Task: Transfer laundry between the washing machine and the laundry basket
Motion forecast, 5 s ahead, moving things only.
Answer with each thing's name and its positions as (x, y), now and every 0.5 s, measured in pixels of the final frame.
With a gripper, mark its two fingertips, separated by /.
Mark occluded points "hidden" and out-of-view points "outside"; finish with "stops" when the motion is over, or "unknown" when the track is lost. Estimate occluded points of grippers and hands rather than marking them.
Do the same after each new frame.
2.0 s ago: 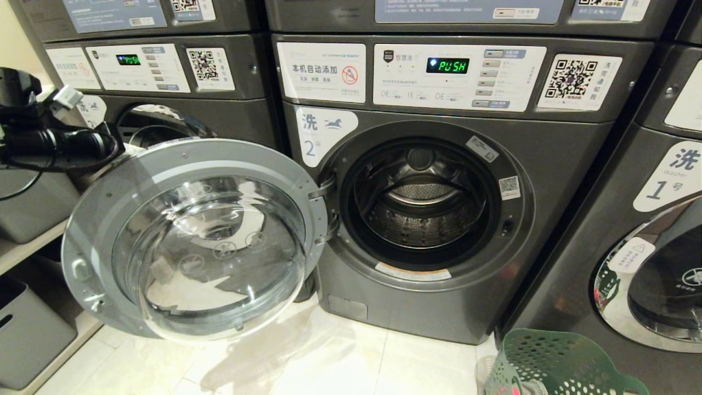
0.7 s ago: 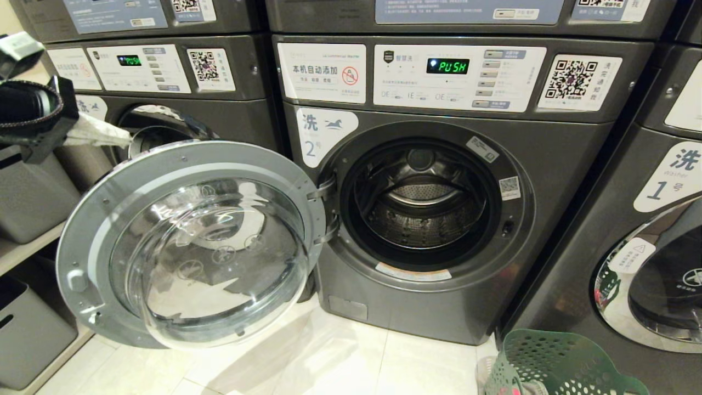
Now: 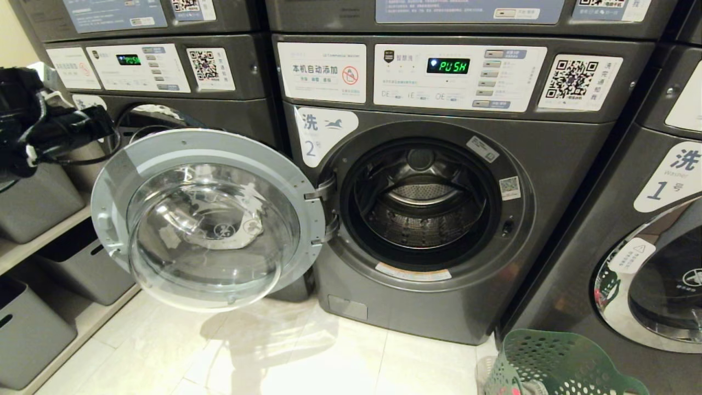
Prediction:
round washing machine door: (208, 217) (201, 225) (201, 226) (200, 236) (200, 267) (283, 284) (350, 259) (413, 224) (424, 207) stops
robot's left gripper: (114, 123)/(115, 123) (118, 128)/(119, 127) (143, 155)/(144, 154) (155, 171)/(156, 170) (160, 193)/(161, 192) (210, 218)/(212, 217) (332, 239)/(334, 238) (288, 151)/(290, 149) (161, 65)/(164, 63) (27, 84)/(30, 82) outside
robot's right gripper: outside outside outside outside outside outside outside outside (541, 263)/(543, 263) (493, 247)/(494, 246) (499, 243)/(500, 243)

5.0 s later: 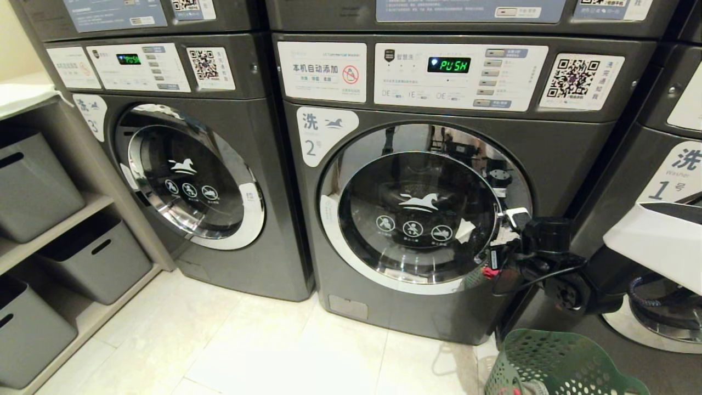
robot's right gripper: (499, 243)/(500, 243) (510, 234)/(512, 234) (514, 229)/(515, 229) (513, 229)/(515, 229) (521, 247)/(522, 247) (545, 272)/(546, 272) (534, 268)/(536, 268) (532, 264)/(534, 263) (522, 252)/(523, 252) (512, 238)/(513, 238) (508, 238)/(509, 238)

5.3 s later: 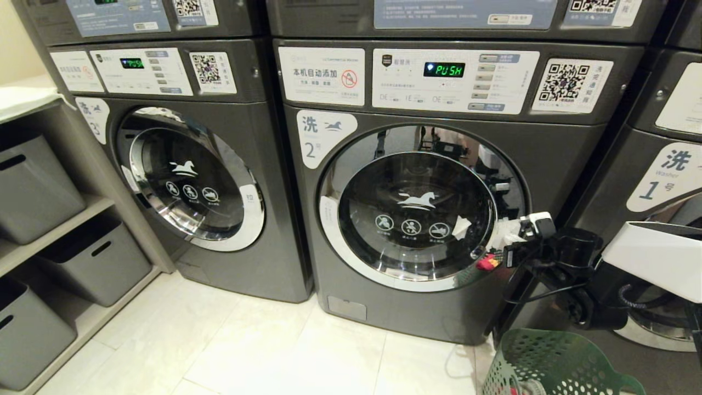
robot's left gripper: outside outside (59, 300)/(62, 299) outside outside outside outside outside outside stops
robot's right gripper: (506, 236)/(507, 236) (514, 278)/(516, 277) (570, 300)/(572, 299) (686, 348)/(689, 347) outside stops

